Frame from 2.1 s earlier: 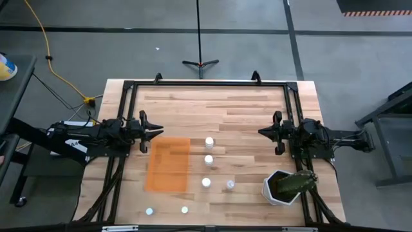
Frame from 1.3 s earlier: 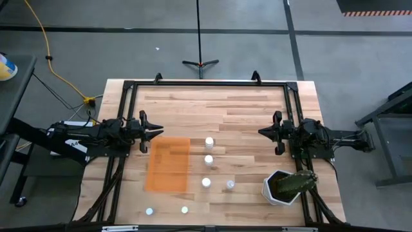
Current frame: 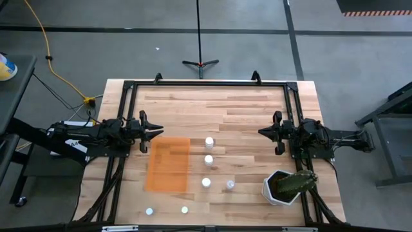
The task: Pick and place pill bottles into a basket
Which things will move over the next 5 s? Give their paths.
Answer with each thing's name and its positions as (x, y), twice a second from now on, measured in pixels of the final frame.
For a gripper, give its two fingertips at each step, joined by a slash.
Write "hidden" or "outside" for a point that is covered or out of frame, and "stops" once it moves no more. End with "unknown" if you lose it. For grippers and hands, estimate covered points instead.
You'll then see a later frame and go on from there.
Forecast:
robot's right gripper: (258, 131)/(258, 131) (258, 131)/(258, 131) (258, 131)/(258, 131) (259, 131)/(259, 130) (264, 115)/(265, 114) (251, 114)/(254, 106) (230, 121)/(232, 110) (211, 131)/(212, 121) (205, 143)/(204, 134) (207, 145)/(207, 136) (206, 147)/(206, 138)

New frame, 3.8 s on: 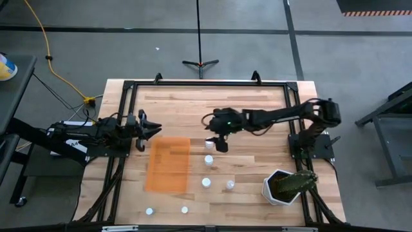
white pill bottle: (209, 142) (209, 142) (209, 142) (206, 142) (197, 142) (189, 141) (185, 141) (182, 140) (183, 143) stops
robot's right gripper: (204, 140)/(204, 130) (207, 144)/(207, 135) (207, 147)/(207, 138) (206, 146)/(206, 138) (199, 145)/(199, 138) (186, 145)/(185, 137) (182, 145)/(181, 137) (179, 144)/(178, 137) (181, 151)/(180, 144) (180, 150)/(180, 142) (176, 147)/(176, 138)

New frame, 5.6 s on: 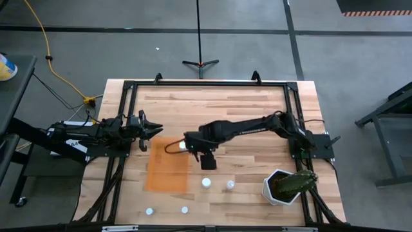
robot's right gripper: (203, 159)/(202, 149) (208, 163)/(206, 153) (209, 164)/(208, 155) (207, 162)/(207, 156) (184, 159)/(183, 152) (182, 163)/(180, 156) (185, 161)/(183, 153) (183, 161)/(181, 152) (189, 167)/(188, 157) (205, 190)/(202, 180) (205, 187)/(203, 177)

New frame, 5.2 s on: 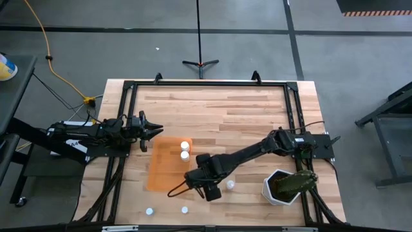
robot's right gripper: (205, 185)/(202, 176) (210, 182)/(208, 172) (213, 183)/(211, 174) (209, 174)/(207, 167) (183, 167)/(180, 160) (184, 171)/(181, 165) (184, 171)/(181, 165) (186, 170)/(183, 163) (185, 169)/(181, 160) (203, 171)/(201, 162) (221, 191)/(219, 181)

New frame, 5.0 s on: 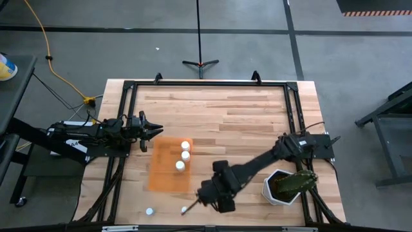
robot's right gripper: (221, 191)/(219, 181) (230, 187)/(229, 178) (233, 189)/(232, 180) (235, 189)/(234, 183) (229, 181)/(228, 175) (194, 167)/(192, 162) (185, 177)/(182, 173) (186, 178)/(182, 174) (185, 177)/(182, 173) (189, 174)/(185, 170) (189, 171)/(185, 165)

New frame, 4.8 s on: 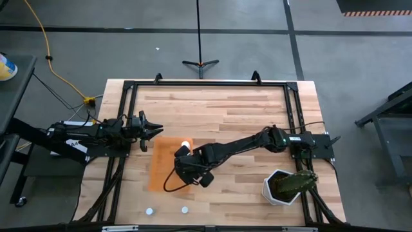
robot's right gripper: (189, 173)/(185, 168) (190, 171)/(184, 164) (198, 173)/(196, 167) (168, 152)/(168, 151) (149, 144)/(149, 144) (145, 144)/(145, 144) (209, 128)/(209, 128) (213, 136)/(213, 136) (243, 126)/(243, 126) (261, 129)/(261, 129) (260, 128)/(260, 128)

